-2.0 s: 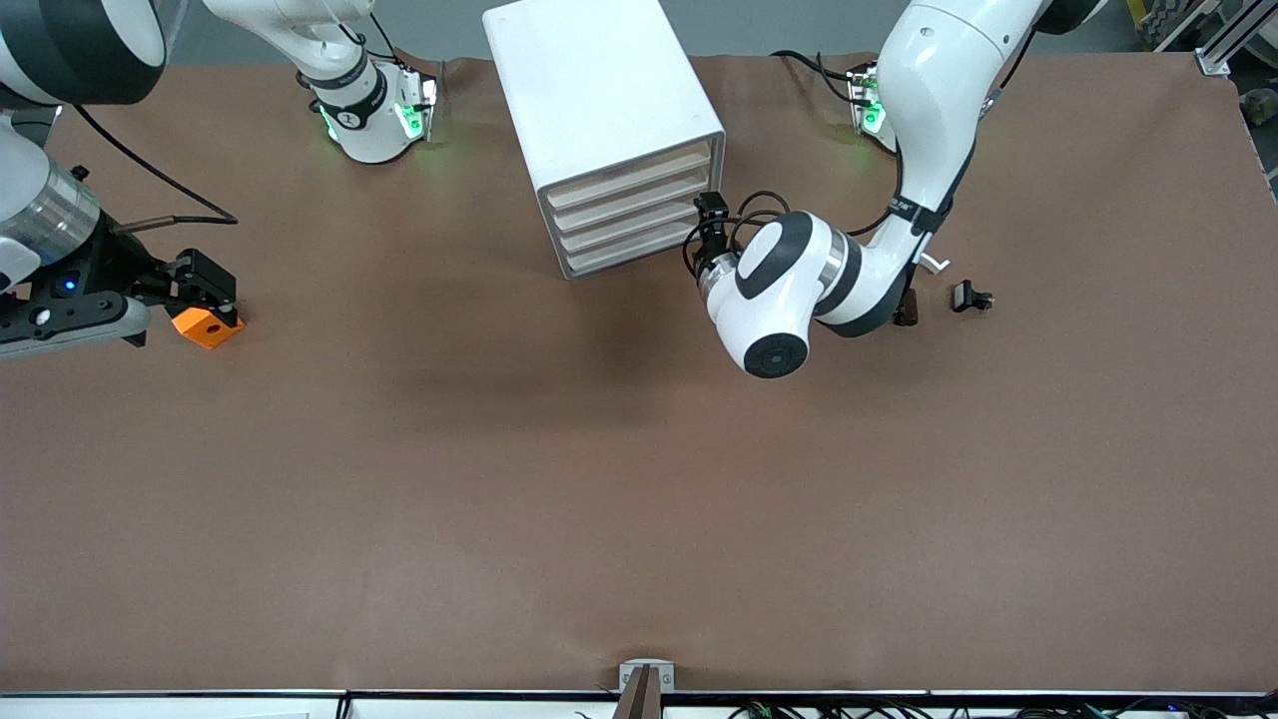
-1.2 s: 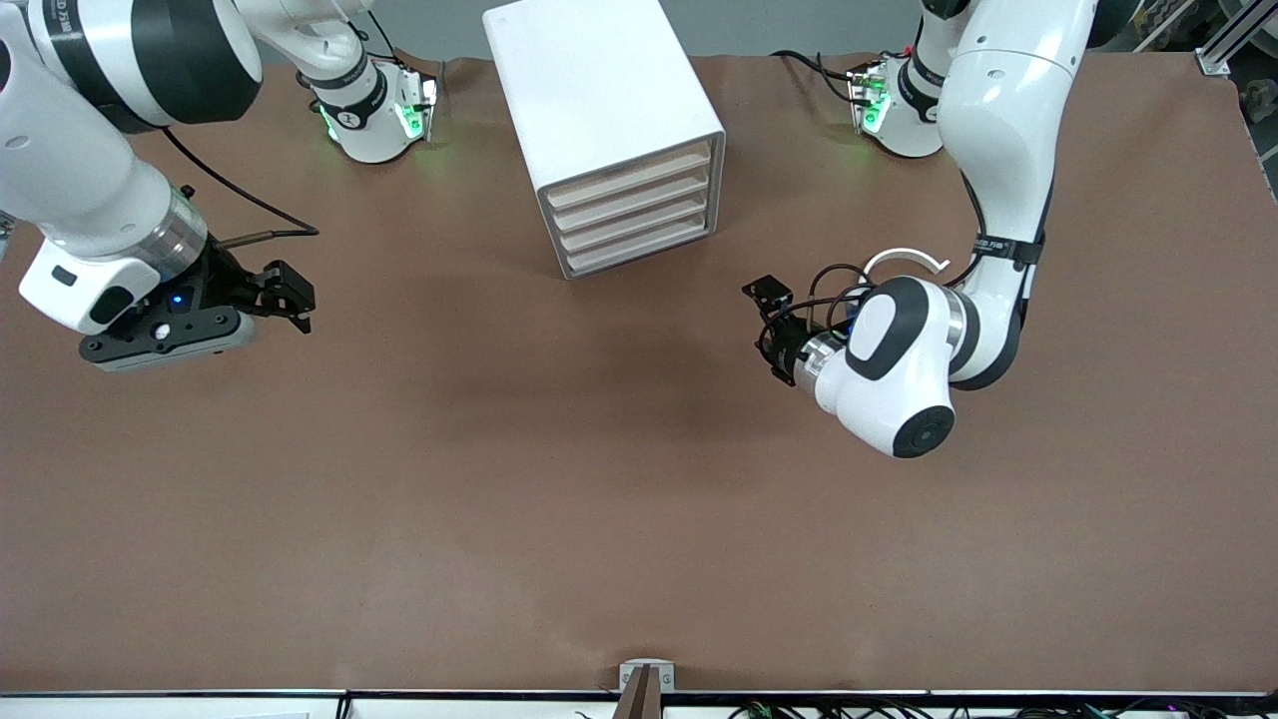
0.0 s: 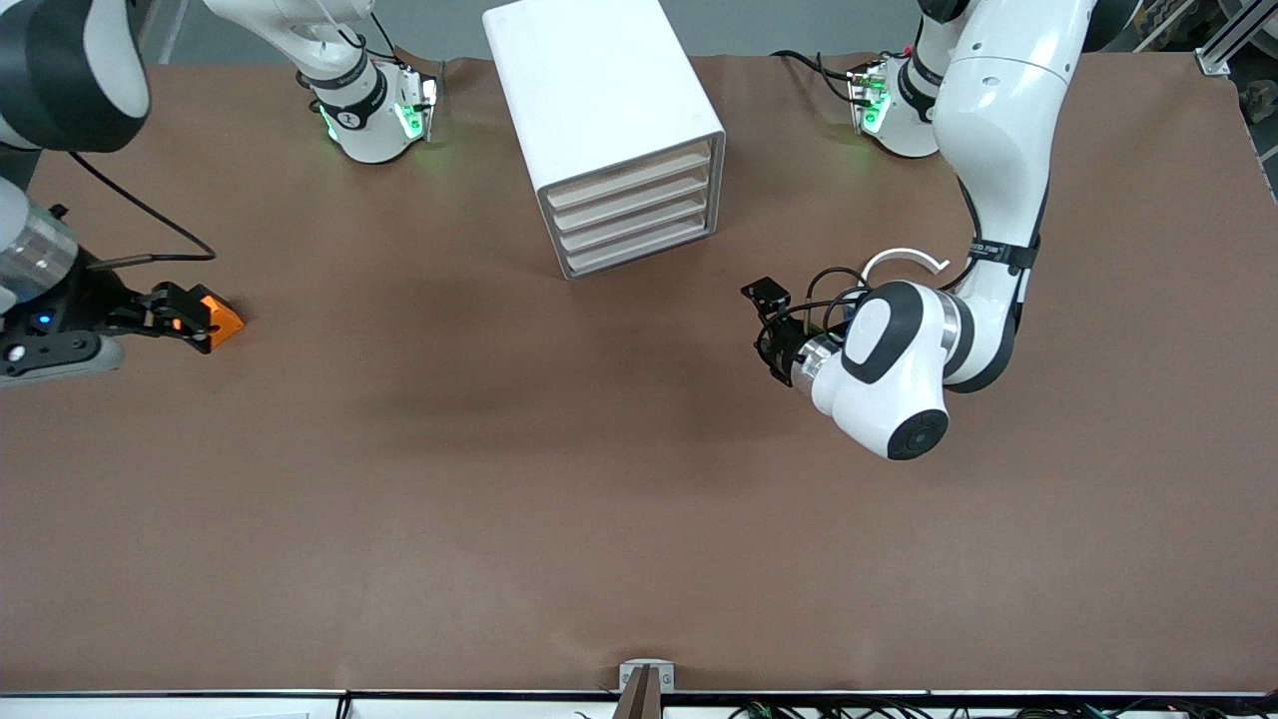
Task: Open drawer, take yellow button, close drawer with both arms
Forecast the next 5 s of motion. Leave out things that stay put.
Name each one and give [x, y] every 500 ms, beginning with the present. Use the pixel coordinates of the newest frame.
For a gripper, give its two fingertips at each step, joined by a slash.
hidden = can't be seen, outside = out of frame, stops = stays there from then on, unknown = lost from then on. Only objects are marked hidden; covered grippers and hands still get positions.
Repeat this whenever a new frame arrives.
white top drawer: [615, 128] [615, 128] [615, 128] [615, 128] [615, 128] [615, 128] [626, 155] [636, 182] [646, 209] stops
robot's left gripper: [757, 335]/[744, 286] [755, 334]/[742, 286] [751, 330]/[740, 287] [706, 303]/[698, 252] [642, 243]/[639, 202] [627, 201]/[626, 171] [626, 178]/[625, 161] [642, 201]/[641, 195] [666, 256]/[665, 250] [677, 285]/[674, 267] [755, 374]/[748, 327]
robot's right gripper: [117, 361]/[202, 347] [78, 360]/[166, 349] [86, 357]/[173, 352] [89, 355]/[175, 354] [85, 355]/[172, 354] [100, 350]/[185, 349] [103, 349]/[189, 348] [149, 348]/[235, 341] [246, 325]/[327, 318] [427, 228]/[497, 252] [538, 205]/[593, 242]

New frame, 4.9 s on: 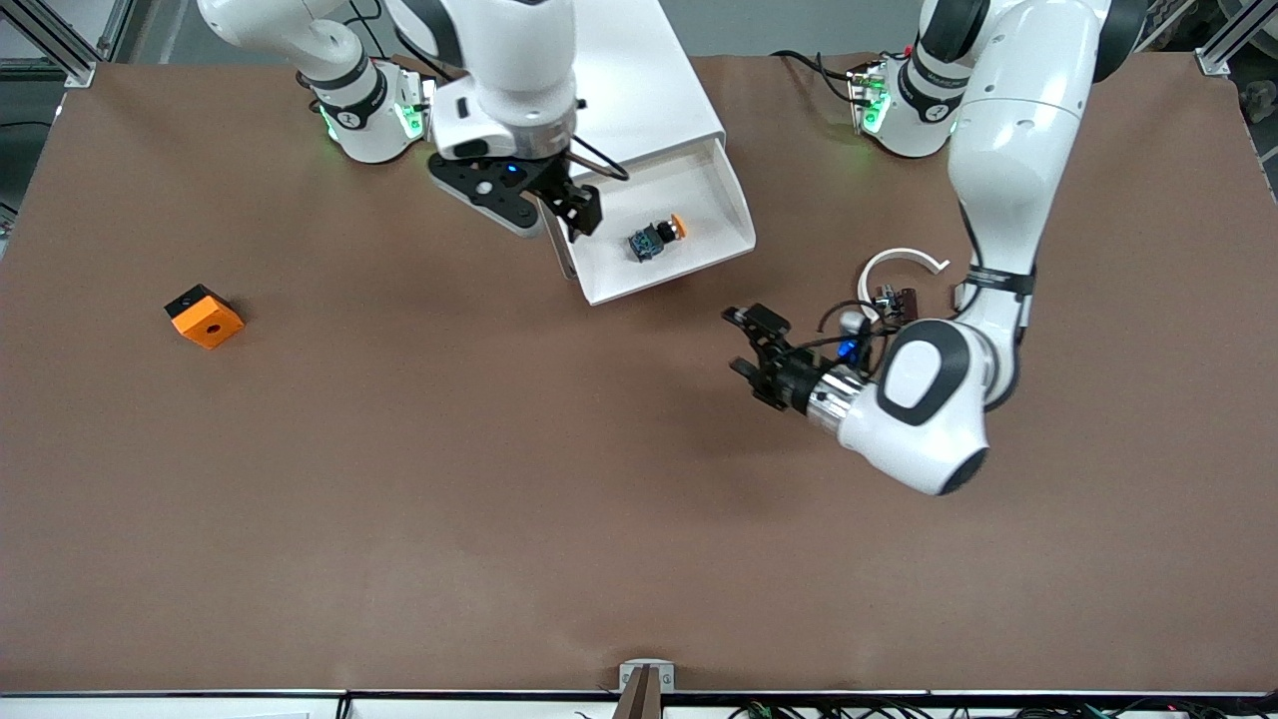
yellow push button with dark body: [657, 238] [657, 238] [657, 238] [657, 238] [657, 238] [657, 238] [657, 238] [555, 267] [425, 304] [300, 341] [277, 365]
robot's left gripper: [728, 352]/[720, 309] [790, 401]/[785, 348] [804, 400]/[801, 345] [804, 394]/[803, 337] [805, 394]/[805, 336] [815, 398]/[817, 340] [819, 396]/[821, 339] [818, 391]/[822, 336] [787, 386]/[794, 329] [735, 378]/[762, 324] [679, 325]/[730, 291]
robot's right gripper: [510, 199]/[570, 234] [581, 221]/[631, 260] [606, 233]/[651, 272] [621, 219]/[664, 260] [622, 223]/[664, 264] [633, 230]/[660, 256] [639, 234]/[657, 252] [589, 240]/[612, 258] [443, 284]/[474, 291] [278, 362]/[309, 360] [241, 407]/[268, 403]

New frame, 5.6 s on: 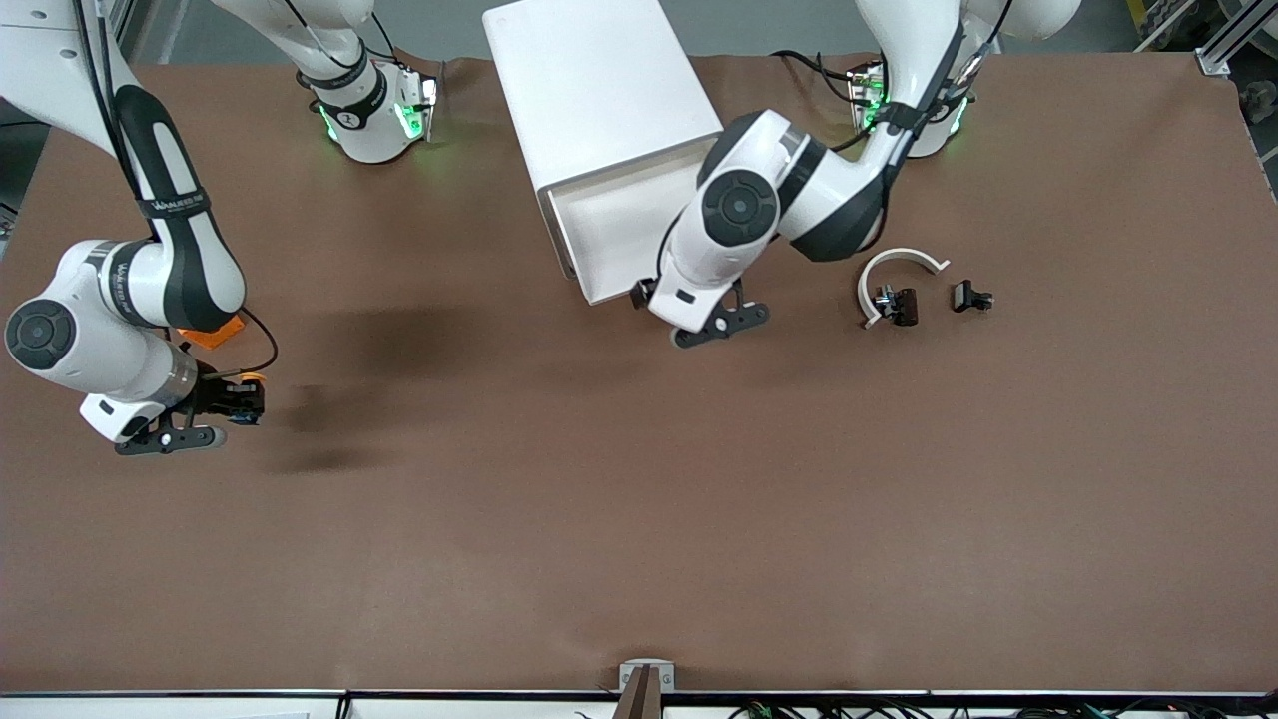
white top drawer: [649, 218] [633, 174] [617, 132] stops
yellow push button with dark body: [248, 395] [259, 402] [270, 407] stops
robot's left gripper: [648, 299]/[703, 280] [624, 254]/[680, 242] [601, 220]/[656, 208] [595, 208]/[648, 192] [595, 209]/[648, 190] [695, 333]/[748, 301] [861, 422]/[911, 380] [977, 409]/[1033, 367] [1057, 382]/[1126, 347] [1113, 316]/[1199, 293] [1125, 253]/[1218, 241]
robot's right gripper: [231, 409]/[257, 406] [243, 406]/[267, 403] [254, 417]/[278, 414] [259, 419]/[284, 415] [231, 414]/[284, 406] [211, 396]/[269, 390] [209, 360]/[272, 356] [199, 327]/[270, 323] [176, 318]/[255, 314] [142, 320]/[227, 317] [131, 319]/[218, 315]

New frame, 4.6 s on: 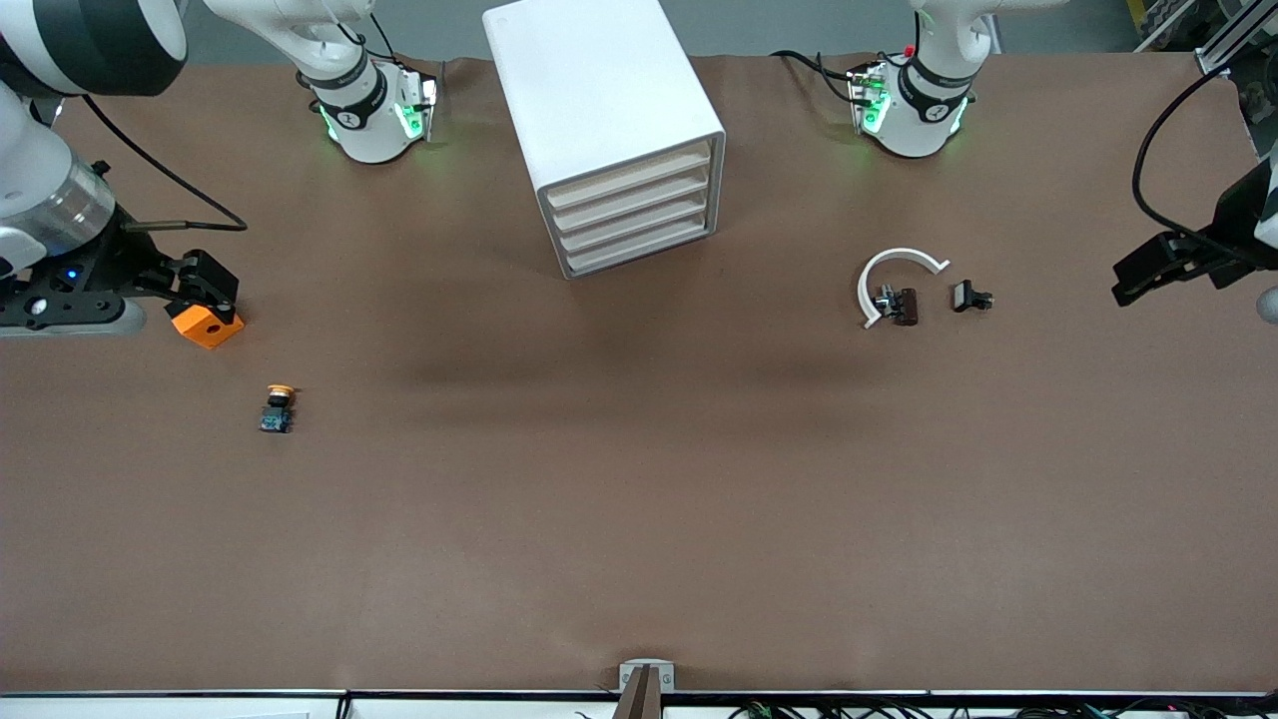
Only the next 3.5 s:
robot's left gripper: [1119, 301]/[1208, 282] [1126, 238]/[1220, 230] [1114, 211]/[1205, 207] [1075, 199]/[1162, 202] [1050, 209]/[1135, 214] [1053, 214]/[1138, 218] [1057, 226]/[1143, 230] [1063, 238]/[1149, 242]
robot's right gripper: [141, 320]/[227, 317] [112, 315]/[199, 311] [105, 280]/[191, 275] [97, 274]/[183, 270] stops

